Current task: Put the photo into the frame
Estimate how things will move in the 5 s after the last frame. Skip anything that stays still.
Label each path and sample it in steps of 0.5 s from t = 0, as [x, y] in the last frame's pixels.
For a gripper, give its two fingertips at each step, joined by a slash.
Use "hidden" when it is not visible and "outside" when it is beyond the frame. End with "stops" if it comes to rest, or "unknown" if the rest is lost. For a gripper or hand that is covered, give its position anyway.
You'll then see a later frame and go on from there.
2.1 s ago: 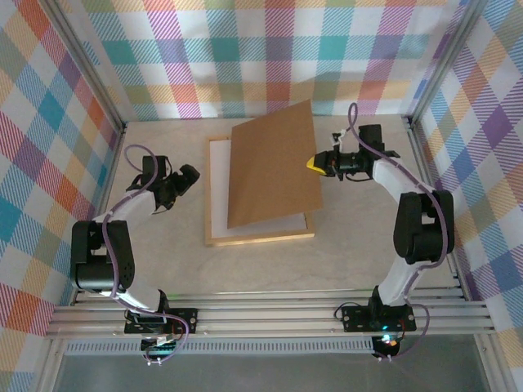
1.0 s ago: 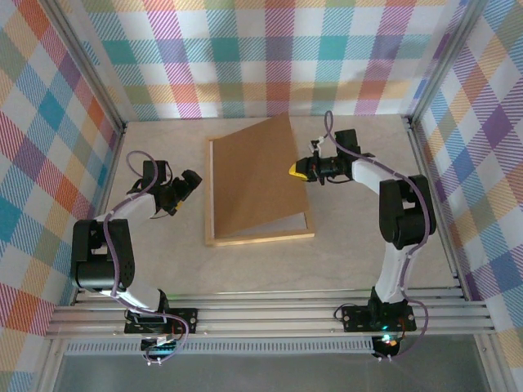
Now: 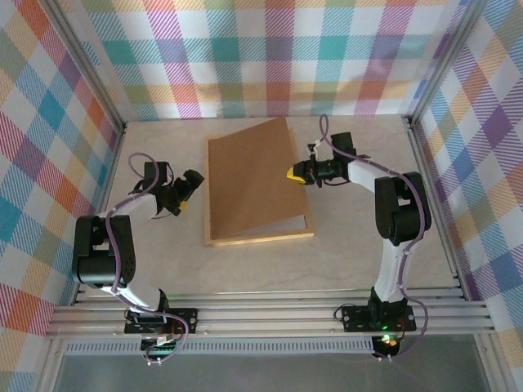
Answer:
robot's left gripper: [186, 202]/[200, 182] [196, 207]/[210, 187] [197, 207]/[211, 187] [198, 208]/[212, 187] [198, 208]/[212, 187] [198, 207]/[212, 187] [198, 207]/[213, 187] [192, 195]/[207, 175] [195, 196]/[209, 176] [202, 195]/[216, 176] [203, 196]/[217, 177]

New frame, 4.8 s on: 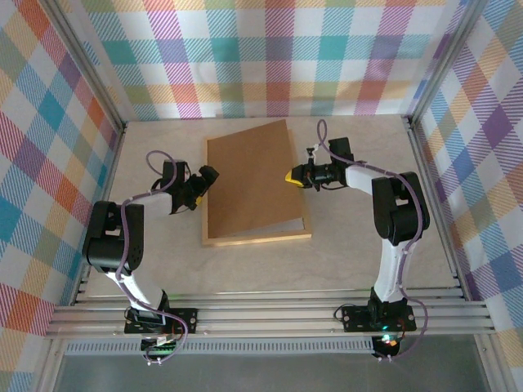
brown backing board: [252, 180] [252, 181] [253, 181] [255, 182] [258, 184] [262, 184] [267, 186] [269, 187] stops
wooden picture frame: [253, 189] [253, 189] [253, 189] [256, 189] [259, 189] [263, 190] [268, 192] stops
white photo sheet: [253, 187] [252, 187] [253, 187] [255, 187] [258, 188] [262, 189] [267, 190] hidden hidden hidden hidden
robot's left gripper: [203, 196]/[217, 177] [204, 196]/[218, 177] [205, 195]/[220, 176] [205, 195]/[220, 176] [209, 196]/[225, 177] [213, 196]/[229, 178] [217, 197]/[233, 179] [220, 199]/[235, 181] [220, 199]/[235, 181] [220, 199]/[236, 181] [211, 199]/[226, 180]
robot's right gripper: [286, 180]/[286, 180] [286, 182]/[286, 182] [286, 181]/[286, 182] [286, 183]/[289, 185] [286, 185]/[293, 191] [288, 186]/[298, 192] [291, 188]/[305, 194] [292, 187]/[310, 193] [295, 187]/[315, 192] [297, 183]/[318, 187] [305, 175]/[332, 178]

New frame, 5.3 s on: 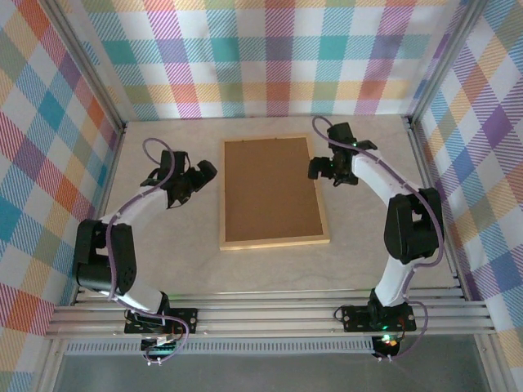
brown backing board: [270, 190] [270, 190] [266, 191] [262, 191] stops
wooden picture frame: [270, 193] [270, 193] [266, 193] [262, 193] stops
robot's left gripper: [192, 190]/[212, 173] [189, 200]/[210, 184] [201, 194]/[224, 180] [207, 183]/[232, 174] [200, 188]/[223, 177] [208, 187]/[229, 175] stops
robot's right gripper: [316, 175]/[343, 178] [305, 190]/[323, 196] [295, 193]/[311, 200] [308, 160]/[321, 164] [311, 156]/[321, 160] [306, 159]/[315, 163] [304, 162]/[313, 165] [305, 159]/[313, 162] [303, 158]/[311, 161] [295, 160]/[305, 163] [295, 160]/[306, 162]

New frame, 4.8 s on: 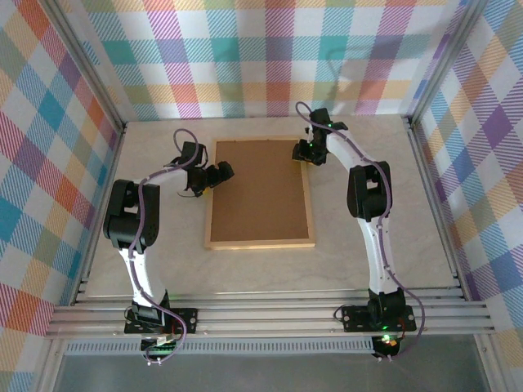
robot's right gripper: [295, 160]/[306, 163] [298, 155]/[309, 158] [303, 153]/[315, 156] [303, 159]/[314, 162] [302, 160]/[313, 163] [299, 159]/[310, 162] [297, 159]/[309, 162] [294, 160]/[307, 162] [289, 161]/[302, 163] [298, 154]/[314, 156] [306, 188]/[321, 190]

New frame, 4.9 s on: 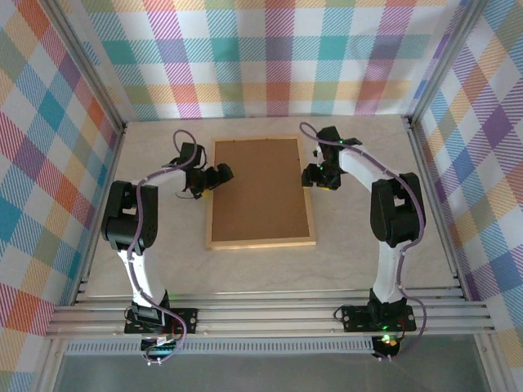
robot's right gripper: [306, 185]/[321, 187] [305, 186]/[320, 188] [305, 189]/[320, 191] [303, 190]/[317, 193] [299, 191]/[314, 194] [298, 190]/[314, 193] [306, 184]/[324, 186] [314, 219]/[331, 221] [309, 226]/[326, 229] stops

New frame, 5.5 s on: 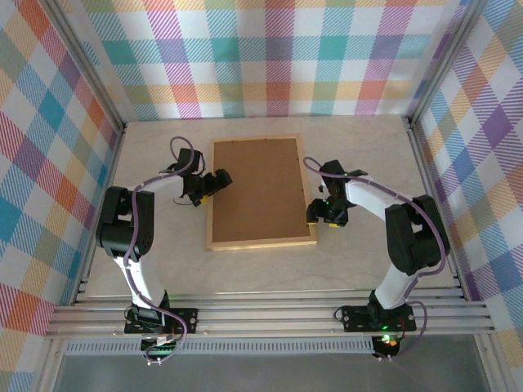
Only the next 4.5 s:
brown backing board: [258, 191] [258, 191] [258, 191] [258, 191] [258, 191] [257, 191] [257, 191] [257, 191] [259, 194] [262, 202]
wooden picture frame: [258, 193] [258, 193] [258, 193] [258, 193] [258, 193] [257, 193] [257, 193] [257, 193] [259, 196] [262, 204]
robot's left gripper: [209, 197]/[229, 184] [209, 197]/[229, 184] [209, 197]/[229, 184] [209, 197]/[229, 184] [209, 197]/[229, 184] [197, 190]/[218, 176] [188, 195]/[209, 180] [181, 196]/[203, 181] [180, 199]/[202, 183] [189, 189]/[204, 179]
robot's right gripper: [311, 222]/[328, 224] [308, 223]/[325, 225] [308, 225]/[325, 228] [307, 226]/[324, 229] [305, 226]/[322, 229] [299, 189]/[318, 189] [301, 169]/[314, 170] [299, 171]/[311, 172] [301, 173]/[305, 174] [310, 190]/[314, 190]

